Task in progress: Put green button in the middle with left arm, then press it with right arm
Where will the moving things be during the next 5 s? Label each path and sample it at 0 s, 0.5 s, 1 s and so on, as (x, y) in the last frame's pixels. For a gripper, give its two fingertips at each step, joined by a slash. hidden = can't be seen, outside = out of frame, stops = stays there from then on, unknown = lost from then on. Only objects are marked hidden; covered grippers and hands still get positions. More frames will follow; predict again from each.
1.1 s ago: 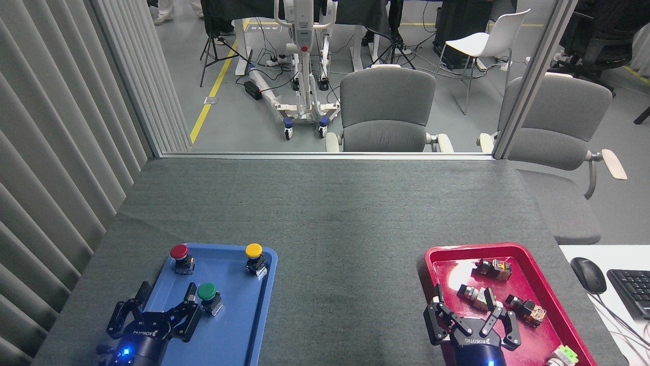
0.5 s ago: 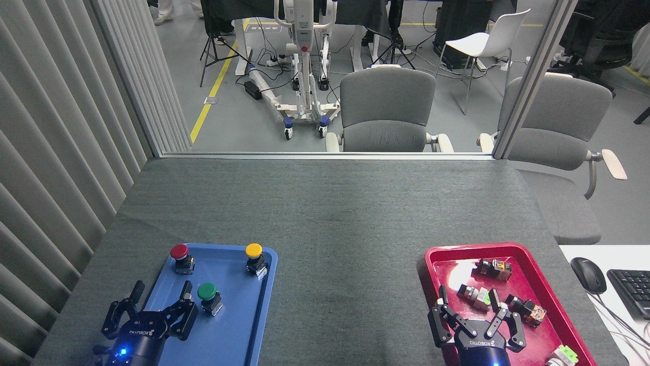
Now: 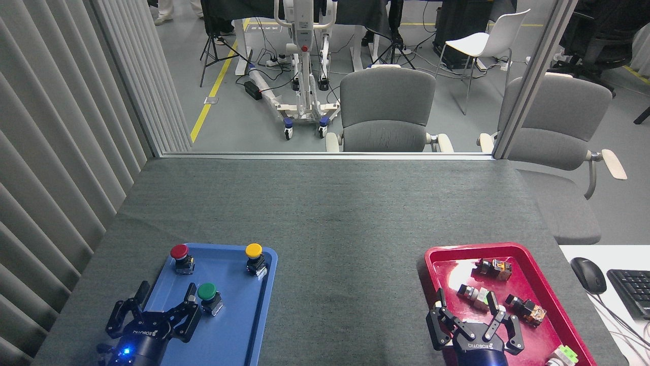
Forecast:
green push button: (210, 299) (210, 299) (210, 299) (210, 299) (210, 299) (208, 298) (202, 293) (270, 289) (361, 309) (376, 323) (373, 326)
robot's left gripper: (148, 279)/(191, 280) (146, 279)/(190, 281) (148, 279)/(191, 280) (188, 294)/(227, 303) (185, 298)/(223, 305) (185, 291)/(219, 296) (204, 286)/(204, 286) (302, 282)/(302, 282) (375, 301)/(376, 302) (360, 301)/(391, 329) (320, 278)/(353, 303)
robot's right gripper: (487, 291)/(441, 289) (487, 290)/(441, 288) (487, 290)/(441, 288) (487, 291)/(441, 288) (487, 291)/(441, 288) (487, 288)/(441, 286) (489, 289)/(442, 287) (489, 290)/(443, 288) (489, 291)/(443, 288) (487, 291)/(440, 289) (467, 289)/(430, 289)

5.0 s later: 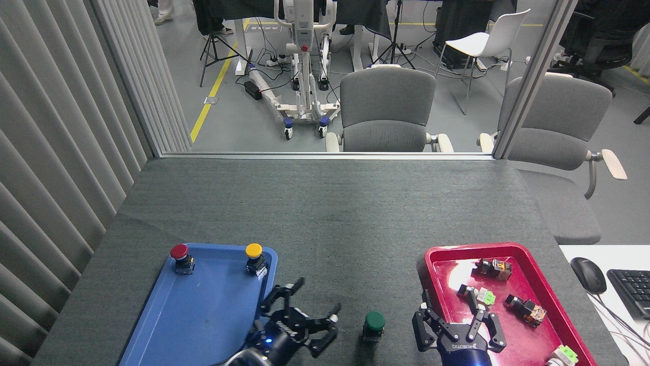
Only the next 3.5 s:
robot's left gripper: (306, 276)/(340, 299) (195, 283)/(237, 292) (177, 284)/(220, 292) (172, 288)/(214, 293) (171, 288)/(213, 293) (164, 288)/(207, 291) (157, 281)/(199, 283) (156, 284)/(197, 285)
robot's right gripper: (464, 289)/(428, 289) (416, 287)/(405, 288) (373, 300)/(368, 301) (369, 314)/(363, 315) (373, 305)/(365, 306) (419, 291)/(376, 293) (467, 303)/(422, 303) (480, 312)/(434, 314)

